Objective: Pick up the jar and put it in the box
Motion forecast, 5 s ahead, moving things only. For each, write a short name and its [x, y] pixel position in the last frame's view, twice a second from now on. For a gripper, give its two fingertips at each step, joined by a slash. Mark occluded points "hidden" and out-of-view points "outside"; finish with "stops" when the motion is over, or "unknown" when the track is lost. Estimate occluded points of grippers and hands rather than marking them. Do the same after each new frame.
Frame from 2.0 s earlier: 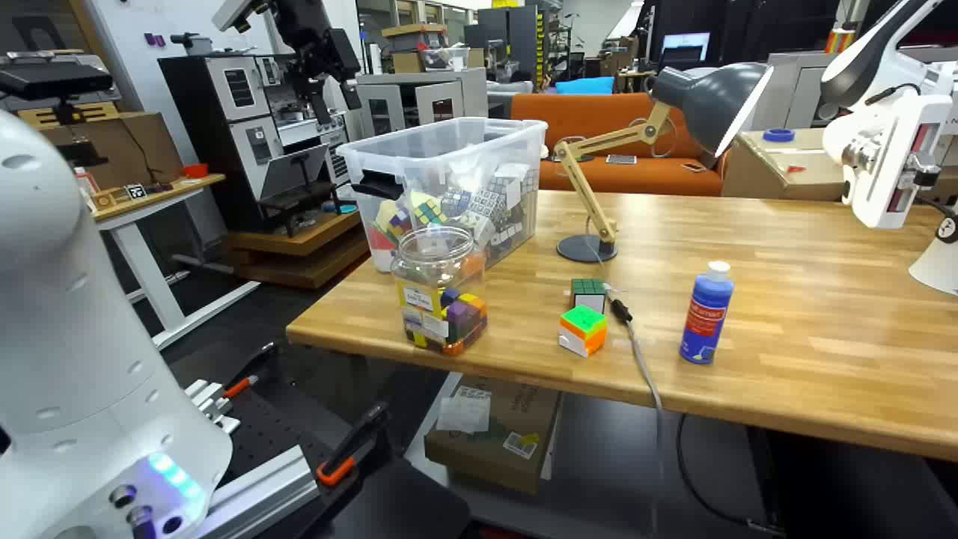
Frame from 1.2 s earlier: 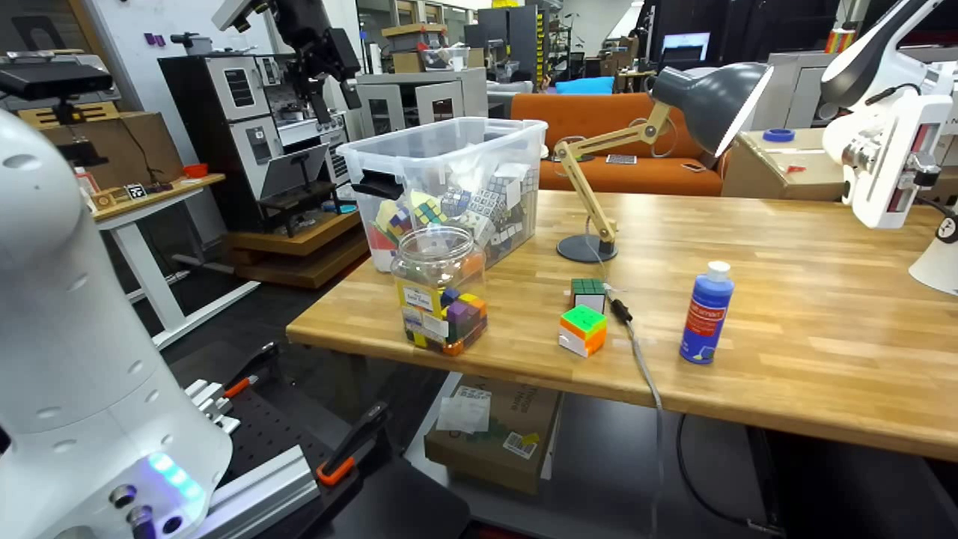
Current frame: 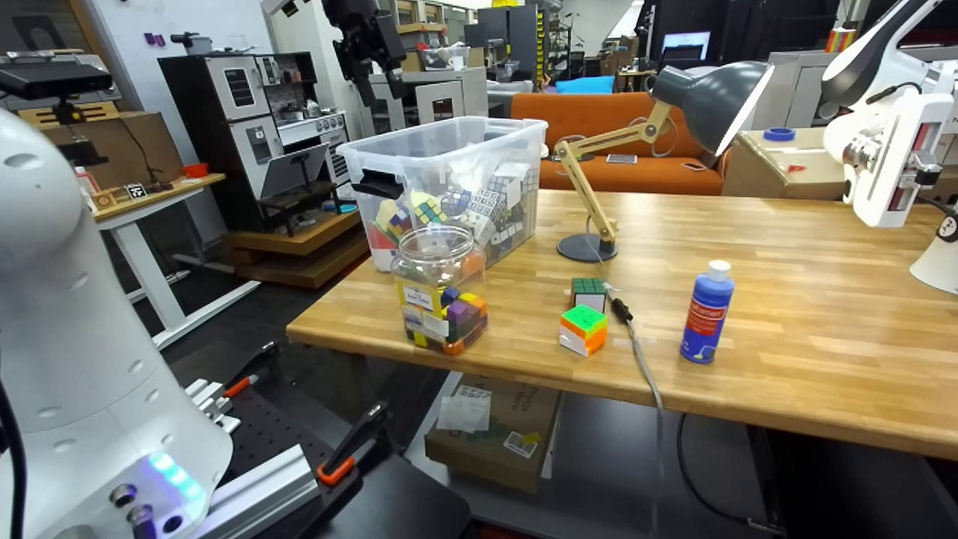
gripper: [401, 97]/[373, 105] [404, 97]/[376, 105] [479, 108]/[453, 112] [481, 110]/[454, 114] [477, 135]/[451, 136] [457, 200]/[441, 187] [455, 215]/[440, 199] [455, 219]/[441, 203] [461, 242]/[449, 223] [466, 269]/[452, 247] [474, 269]/[461, 250]

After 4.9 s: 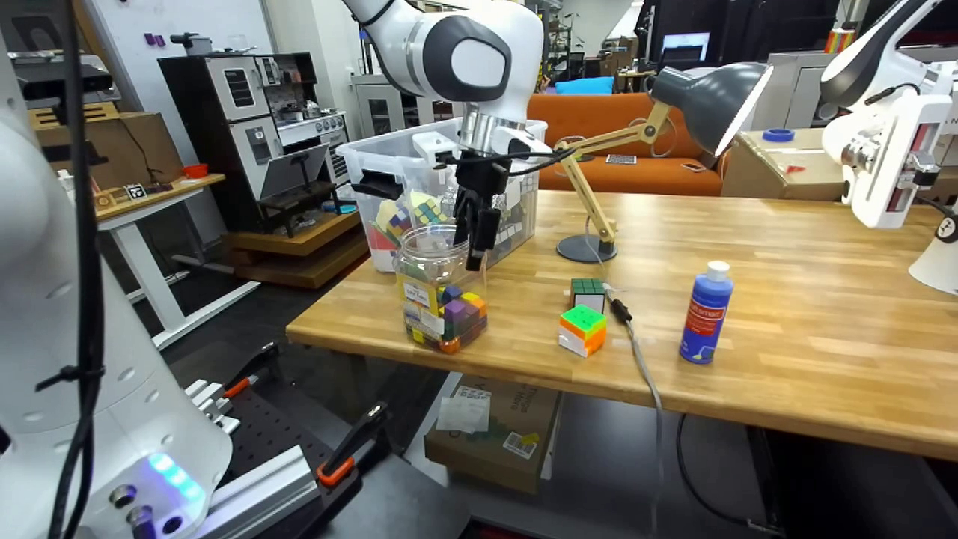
clear plastic jar with colored blocks: [443, 287] [450, 282] [461, 268] [463, 262] [477, 213] [476, 133] [456, 54] [409, 45] [398, 86] [398, 119] [397, 145]
gripper: [474, 269]/[460, 250] [474, 263]/[467, 254] [469, 268]/[468, 265] [473, 263]/[471, 261] [486, 203]/[484, 202] [484, 129]/[483, 129] [452, 6]/[450, 7] [414, 5]/[411, 7] [414, 58]/[411, 59] [422, 94]/[418, 96] [421, 118]/[417, 119]

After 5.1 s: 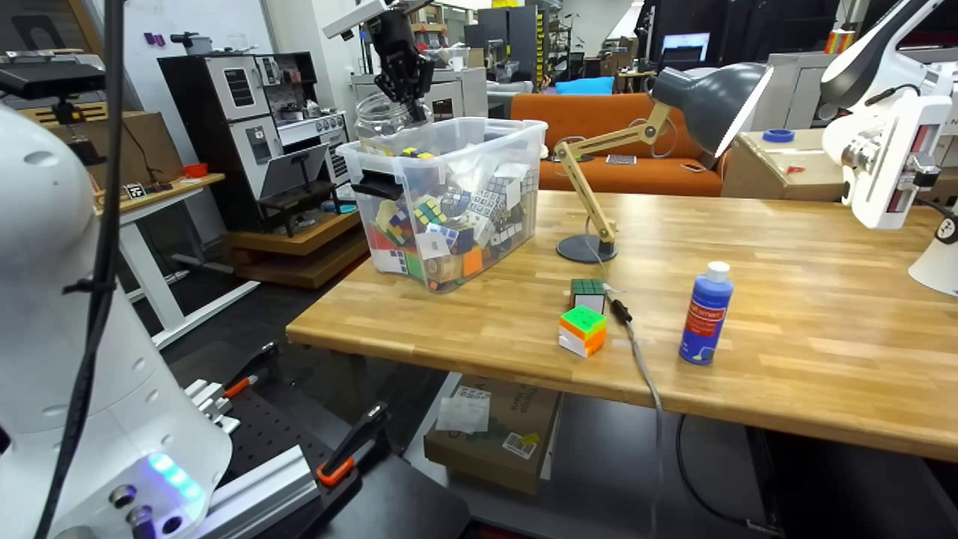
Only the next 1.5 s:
clear plastic jar with colored blocks: [397, 148] [398, 161] [402, 164] [407, 167]
gripper: [422, 121]/[418, 122] [420, 128]/[415, 130] [422, 104]/[398, 111] [404, 58]/[374, 68]

